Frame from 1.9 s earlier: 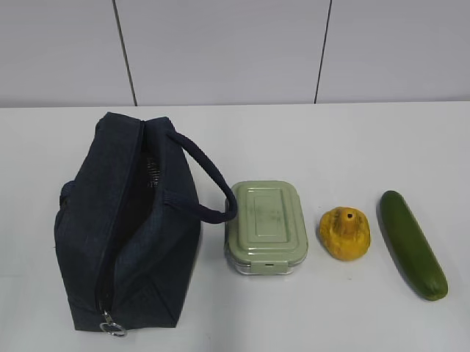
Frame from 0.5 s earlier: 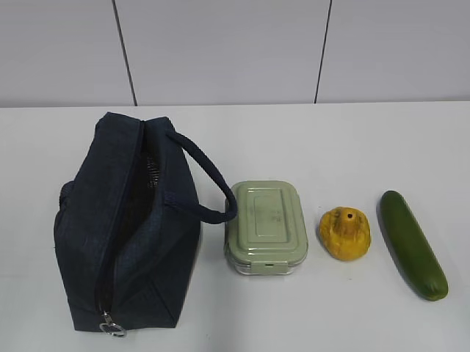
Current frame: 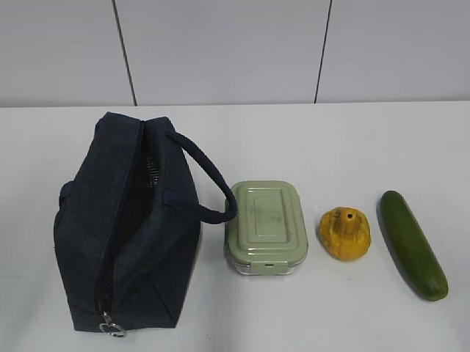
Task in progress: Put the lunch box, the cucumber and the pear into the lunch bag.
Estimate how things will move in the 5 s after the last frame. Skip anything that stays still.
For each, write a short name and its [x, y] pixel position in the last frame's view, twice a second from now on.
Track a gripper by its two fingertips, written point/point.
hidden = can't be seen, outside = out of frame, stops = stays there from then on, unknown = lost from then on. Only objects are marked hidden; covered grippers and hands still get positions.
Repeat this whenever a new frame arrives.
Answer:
green cucumber: [413, 245] [413, 245] [413, 245] [413, 245] [413, 245] [410, 246] [416, 210] [396, 126] [321, 72] [182, 64] [137, 131]
robot's left gripper: outside outside [21, 126]/[52, 123] [45, 138]/[75, 139] [45, 138]/[76, 139] [45, 138]/[76, 139] [45, 152]/[74, 154] [48, 178]/[75, 181] [88, 196]/[93, 197] [88, 186]/[89, 187] [86, 182]/[87, 182]
robot's right gripper: outside outside [427, 218]/outside [393, 232]/[432, 228] [391, 243]/[428, 236] [388, 259]/[423, 251] [397, 230]/[424, 226] [376, 138]/[405, 138] [302, 90]/[324, 99] [148, 48]/[176, 64] [104, 142]/[134, 150]

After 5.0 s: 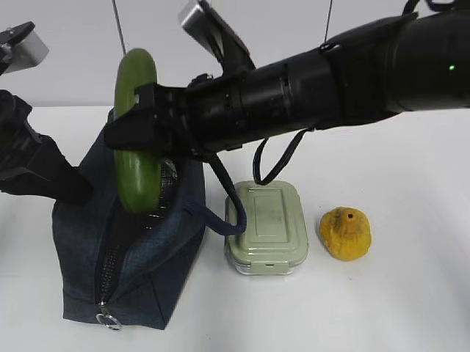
dark blue lunch bag: [129, 221] [137, 219] [140, 218] [132, 218] stops
green cucumber: [137, 131] [165, 200] [173, 204] [135, 234] [141, 237] [139, 238] [138, 238] [137, 239] stops
yellow pear: [344, 233] [344, 233] [344, 233] [344, 233] [344, 233] [344, 233] [344, 229] [338, 204] [333, 180] [275, 184] [201, 198]
robot's right gripper: [104, 142]/[134, 150] [137, 217]/[166, 214] [147, 219]/[180, 214] [119, 189]/[164, 182] [287, 157]/[325, 136] [327, 210]/[361, 183] [331, 235]/[360, 209] [339, 236]/[361, 217] [341, 204]/[353, 194] [229, 87]/[244, 82] [145, 162]/[160, 156]

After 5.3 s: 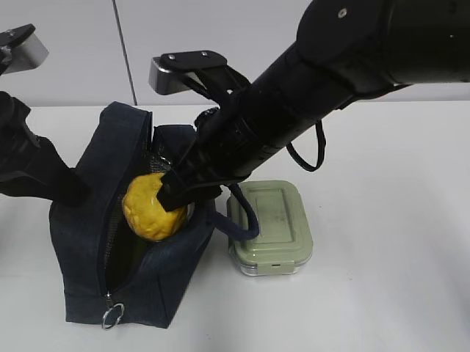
green-lidded lunch box: [269, 228] [269, 228] [269, 228] [269, 228] [269, 228] [269, 228] [269, 228] [271, 196] [273, 143] [267, 109] [223, 147]
yellow pear: [154, 207] [160, 218] [163, 210] [162, 209] [162, 209] [162, 209] [162, 209] [162, 209] [162, 209] [162, 209] hidden
robot's right gripper: [163, 204]/[176, 195] [154, 214]/[187, 191] [241, 156]/[273, 154] [287, 205]/[314, 214] [292, 211]/[317, 217] [286, 221]/[310, 228] [281, 228]/[304, 235] [284, 227]/[295, 231] [299, 183]/[311, 186] [291, 73]/[301, 80] [192, 112]/[209, 113]

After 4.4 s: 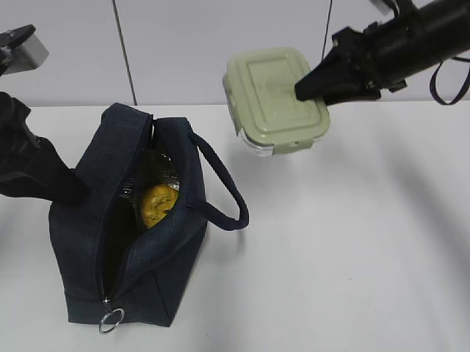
dark blue lunch bag: [128, 218] [130, 218] [131, 219] [131, 220] [127, 221] [127, 221] [134, 219] [164, 205] [180, 206] [183, 206] [185, 207]
green-lidded lunch box: [275, 101] [232, 139] [188, 178] [151, 210] [144, 221] [144, 222] [149, 219] [174, 208] [190, 207] stops
yellow pear: [162, 209] hidden hidden hidden [164, 199] [162, 199] [170, 196] [195, 187] [219, 189] [221, 188] [222, 188]
robot's left gripper: [82, 184]/[84, 184] [82, 183]/[84, 183] [85, 181]/[86, 181] [82, 181]/[83, 181] [81, 183]/[83, 184] [82, 183]/[83, 184] [89, 187]/[91, 188] [117, 146]/[119, 147] [128, 154]/[131, 154] [110, 132]/[134, 135] [38, 98]/[67, 108]
robot's right gripper: [299, 95]/[310, 100] [193, 93]/[208, 97] [213, 164]/[230, 162] [154, 185]/[173, 182] [131, 168]/[174, 158] [166, 161]/[204, 148] [196, 177]/[197, 176] [228, 154]/[228, 153] [240, 176]/[245, 174] [219, 152]/[261, 137] [253, 151]/[297, 135]

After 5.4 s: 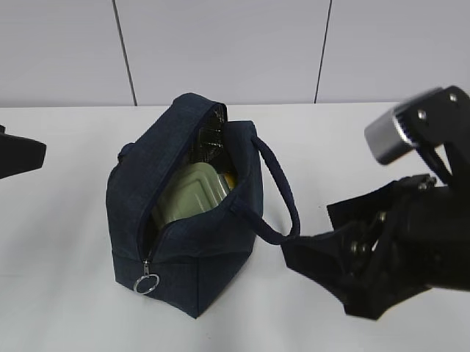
robot's right gripper: [287, 263]/[327, 227] [245, 273]/[286, 231] outside/[213, 316] outside/[156, 318] [119, 351]/[162, 314] [109, 335]/[152, 301] [111, 334]/[152, 303] [113, 323]/[155, 293] [124, 313]/[161, 288] [130, 319]/[166, 295] [133, 319]/[169, 294]

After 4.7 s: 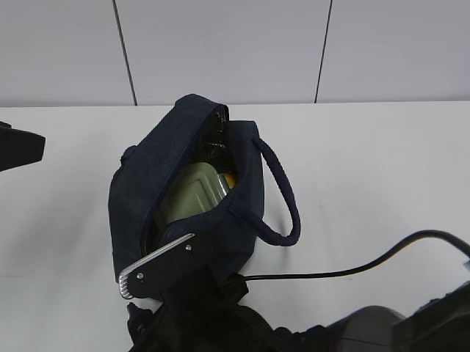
robot's left gripper: [7, 116]/[32, 126] [7, 116]/[32, 126] [7, 116]/[31, 126] [7, 116]/[31, 126] [8, 118]/[32, 128] [8, 118]/[32, 128] [8, 118]/[32, 128] [8, 120]/[32, 130] [11, 128]/[34, 139] [18, 177]/[40, 189] [51, 179]/[70, 196]
robot's right gripper: [129, 323]/[165, 298] [135, 320]/[170, 295] [128, 341]/[164, 312] [128, 319]/[164, 291] [117, 316]/[154, 291] [130, 307]/[150, 294] [139, 305]/[139, 305] [147, 306]/[147, 306] [146, 283]/[146, 283] [108, 233]/[108, 233] [118, 213]/[118, 213]

